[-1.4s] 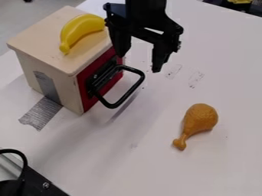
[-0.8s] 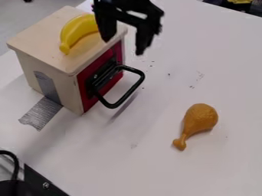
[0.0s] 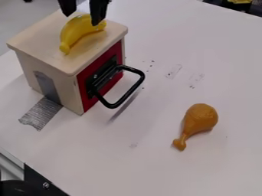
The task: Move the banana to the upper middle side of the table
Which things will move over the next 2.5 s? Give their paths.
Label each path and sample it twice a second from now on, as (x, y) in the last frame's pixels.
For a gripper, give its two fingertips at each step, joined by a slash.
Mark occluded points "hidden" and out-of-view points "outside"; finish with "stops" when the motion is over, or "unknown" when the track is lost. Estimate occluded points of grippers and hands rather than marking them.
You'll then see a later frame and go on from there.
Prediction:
yellow toy banana: (79, 29) (89, 31) (98, 33) (169, 27) (190, 48) (196, 63)
black robot gripper: (68, 16)/(95, 25) (75, 26)/(99, 34) (83, 36)/(103, 43) (152, 33)/(172, 39) (177, 53)/(196, 58) (182, 62)/(206, 70)

